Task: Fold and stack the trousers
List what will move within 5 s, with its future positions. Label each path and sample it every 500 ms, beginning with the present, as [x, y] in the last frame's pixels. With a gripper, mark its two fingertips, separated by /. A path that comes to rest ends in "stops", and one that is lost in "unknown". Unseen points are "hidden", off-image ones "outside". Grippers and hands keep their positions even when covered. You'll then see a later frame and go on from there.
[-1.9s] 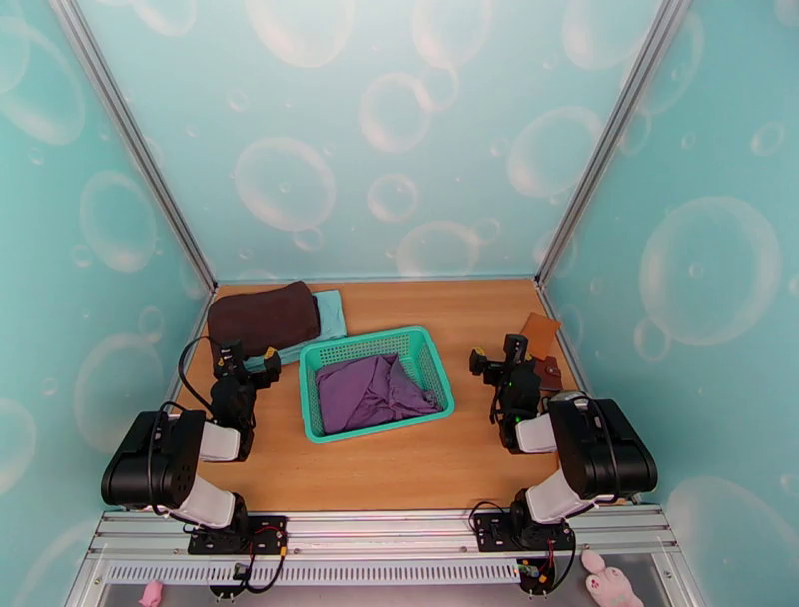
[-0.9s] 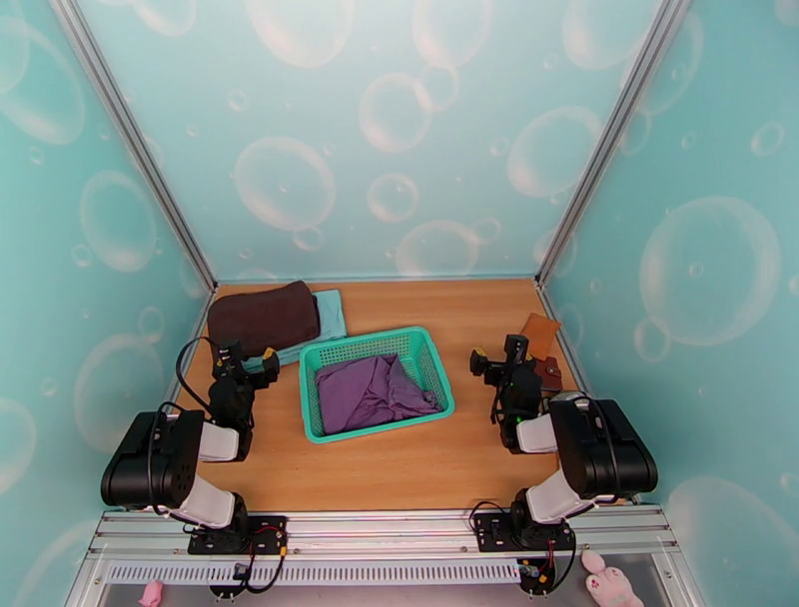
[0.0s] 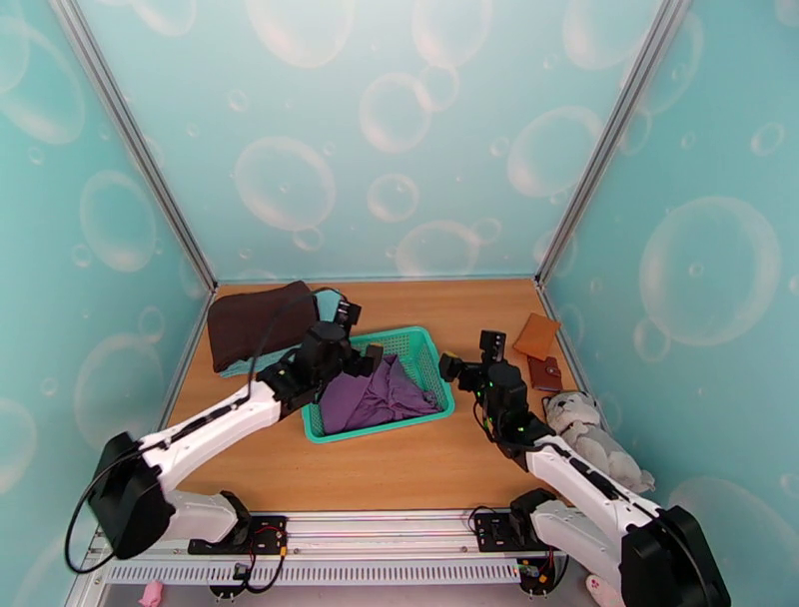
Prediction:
purple trousers: [372, 393] [372, 393] [375, 395] [376, 361] [321, 328] [229, 312] [137, 297] [107, 314] [93, 339] [87, 350] [85, 353]
green plastic basket: [376, 385] [376, 385] [376, 386] [376, 389] [375, 391] [374, 390] [373, 390] [373, 390] [373, 390] [375, 390] [393, 378]
left gripper: [330, 337]/[377, 347] [380, 386]/[401, 397] [387, 391]/[397, 397] [372, 327]/[379, 330] [284, 269]/[291, 272] [155, 248]/[162, 252] [26, 227]/[33, 231] outside outside outside outside
right gripper: [447, 355]/[498, 361] [441, 361]/[492, 367] [444, 357]/[489, 357] [446, 357]/[488, 354] [427, 374]/[465, 362] [394, 403]/[425, 374] [361, 431]/[386, 386] [379, 415]/[406, 383] [409, 387]/[440, 376] [428, 382]/[446, 380] [449, 371]/[457, 370]

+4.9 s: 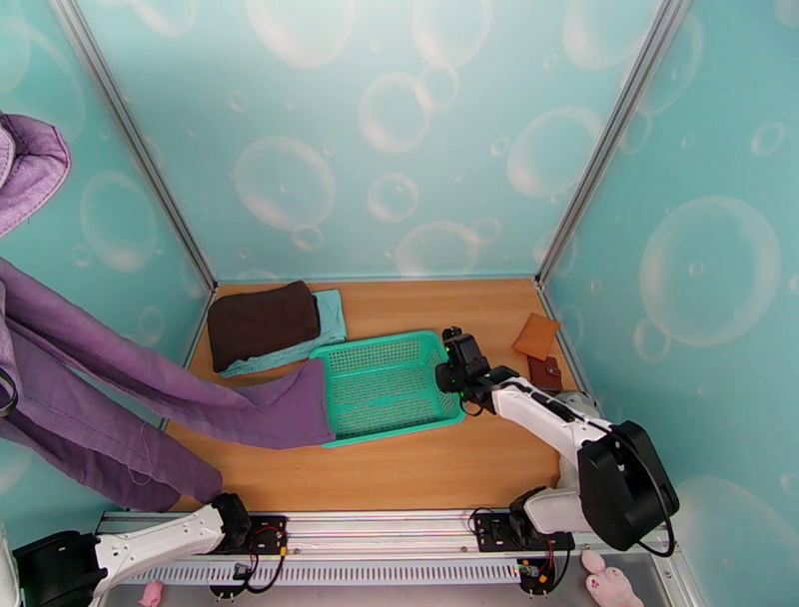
purple trousers: [85, 356] [87, 340] [175, 318] [205, 339] [235, 360] [265, 381] [265, 381] [265, 381] [268, 381] [300, 403] [362, 418]
green plastic basket: [386, 388] [423, 336] [442, 311] [445, 311] [448, 310] [451, 310] [461, 302] [469, 296] stops
left gripper: outside outside [135, 265]/[150, 262] [179, 284]/[192, 283] [224, 304]/[234, 304] [268, 323]/[276, 325] [268, 323]/[275, 325] [268, 324]/[276, 325] [273, 325]/[281, 326] [351, 330]/[357, 332] [353, 348]/[406, 363]
right gripper: [442, 380]/[449, 378] [478, 337]/[486, 336] [489, 307]/[497, 306] [453, 311]/[462, 309] [417, 314]/[426, 313] [381, 317]/[391, 316] [393, 310]/[403, 308] [401, 303]/[414, 302] [391, 303]/[422, 302] [443, 293]/[491, 300] [472, 350]/[518, 357]

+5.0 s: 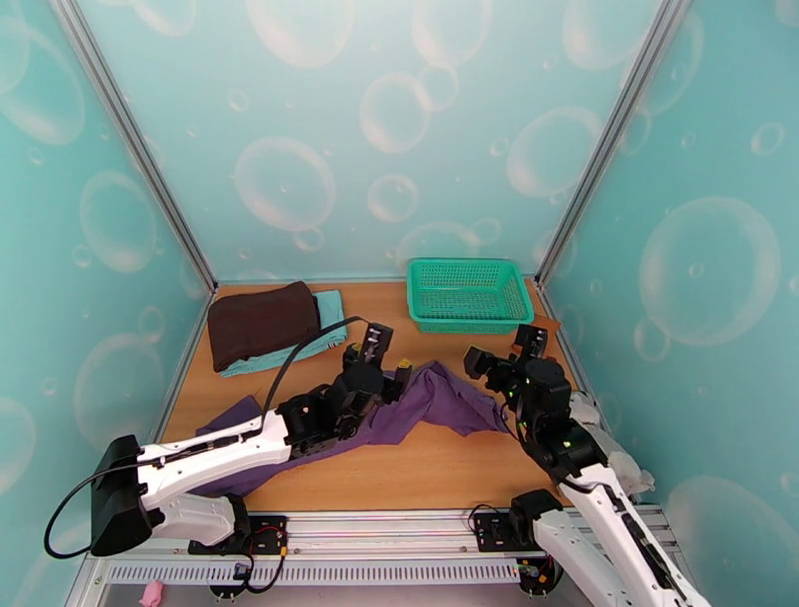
purple trousers: [362, 418] [357, 416] [357, 416] [357, 416] [363, 408] [363, 401] [357, 399] [360, 397] stops
left gripper: [353, 348]/[406, 363] [335, 416]/[361, 436] [340, 426]/[357, 438] [345, 436]/[353, 441] [324, 412]/[331, 415] [279, 384]/[286, 386] [246, 366]/[253, 368] [252, 353]/[260, 355] [258, 341]/[266, 342] [270, 332]/[277, 333] [274, 329]/[281, 331]
right gripper: [472, 350]/[518, 357] [449, 398]/[478, 395] [453, 405]/[471, 402] [456, 412]/[464, 410] [478, 382]/[484, 378] [505, 356]/[512, 351] [515, 355]/[522, 349] [507, 354]/[514, 349] [499, 353]/[506, 348] [495, 352]/[501, 347] [503, 355]/[509, 349]

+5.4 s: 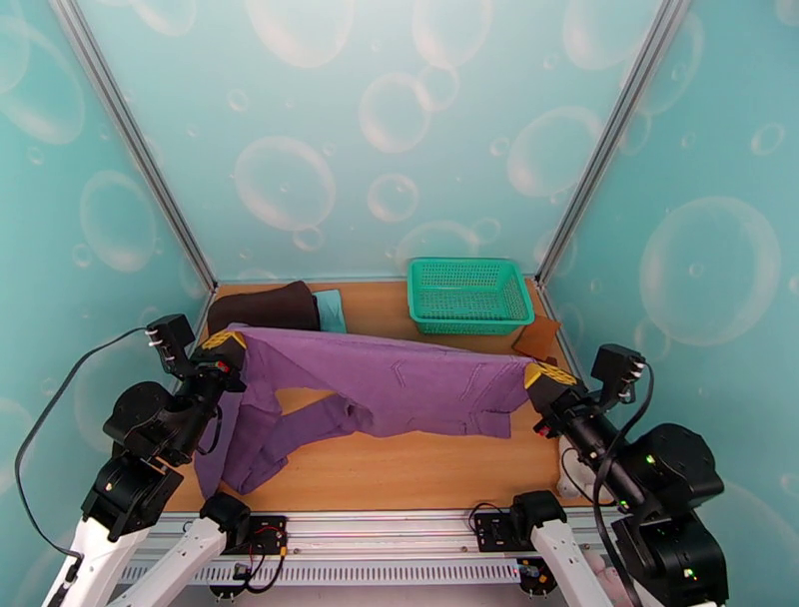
purple trousers: [356, 393] [363, 397] [370, 400] [375, 402] [375, 400] [375, 400] [375, 400] [374, 397] stops
left gripper: [230, 331]/[238, 333] [270, 328]/[278, 331] [310, 325]/[318, 328] [324, 339]/[334, 344] [299, 379]/[315, 390] [286, 390]/[301, 401] [281, 382]/[292, 388] [277, 356]/[284, 359] [269, 318]/[280, 323] [255, 344]/[276, 356] [260, 352]/[281, 363]
right gripper: [526, 370]/[532, 363] [515, 363]/[535, 360] [504, 355]/[538, 356] [481, 365]/[523, 366] [440, 401]/[481, 398] [436, 409]/[477, 410] [458, 398]/[497, 408] [462, 393]/[500, 405] [438, 399]/[477, 401] [416, 405]/[459, 405] [416, 409]/[458, 408]

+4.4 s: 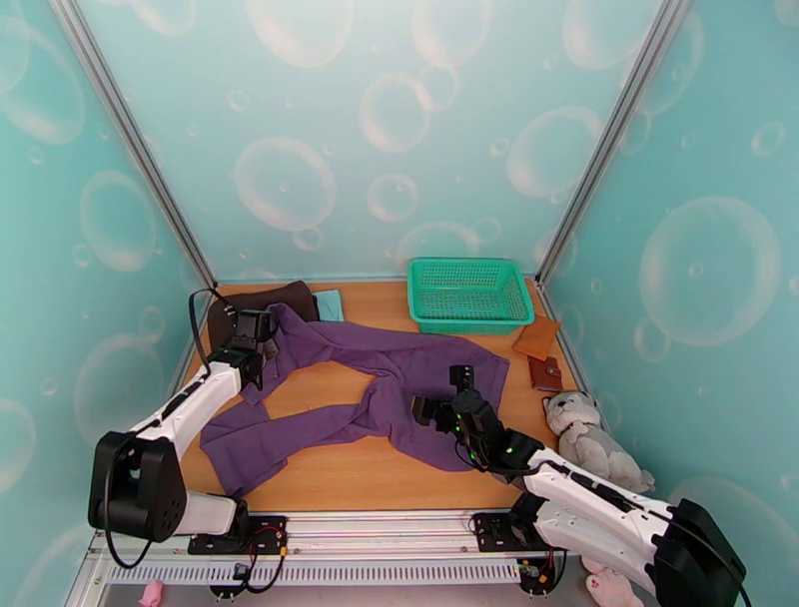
left gripper: [253, 342]/[275, 355] [259, 350]/[280, 362] [265, 358]/[286, 369] [271, 366]/[291, 376] [268, 368]/[276, 372] [204, 307]/[211, 308] [225, 352]/[240, 359] [247, 396]/[268, 411] [247, 401]/[271, 414] [249, 400]/[274, 414] [270, 398]/[299, 413]
right gripper: [416, 405]/[459, 405] [416, 408]/[459, 407] [416, 411]/[458, 410] [416, 415]/[457, 412] [423, 413]/[464, 413] [426, 410]/[467, 413] [388, 427]/[425, 413] [350, 445]/[383, 412] [325, 443]/[353, 410] [336, 421]/[342, 414] [362, 388]/[369, 383]

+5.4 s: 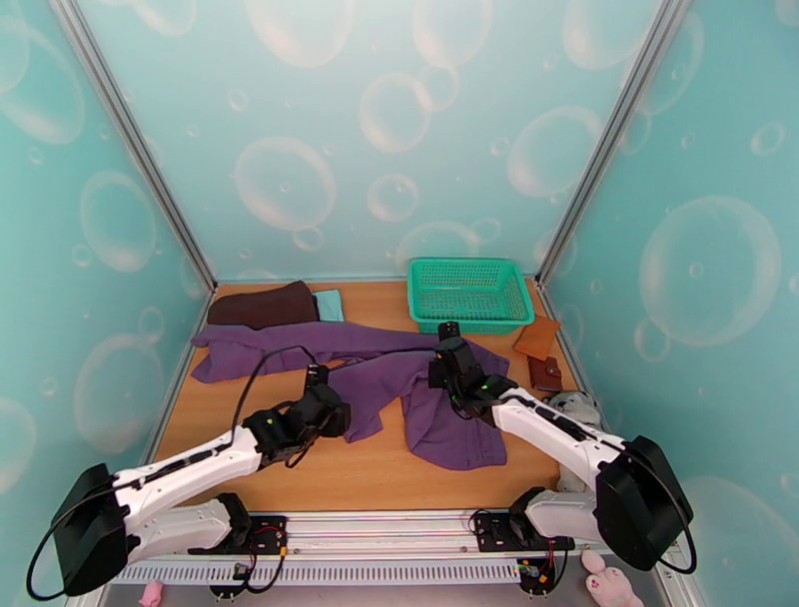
purple trousers: [381, 378] [381, 378] [378, 380] [369, 386] [365, 388] [362, 390] [362, 390] [362, 387] stops
left gripper: [318, 415]/[346, 428] [343, 430]/[352, 437] [330, 406]/[336, 411] [271, 377]/[278, 382] [250, 360]/[256, 365] [237, 346]/[245, 351] [221, 340]/[243, 350] [266, 395]/[292, 406] [291, 405]/[311, 418] [283, 400]/[303, 413] [275, 395]/[296, 407]
right gripper: [433, 372]/[441, 370] [440, 378]/[448, 376] [434, 373]/[442, 371] [392, 423]/[416, 396] [370, 419]/[401, 394] [353, 401]/[388, 385] [373, 455]/[396, 425] [385, 426]/[391, 420] [399, 390]/[407, 385] [385, 410]/[401, 403] [371, 430]/[395, 421]

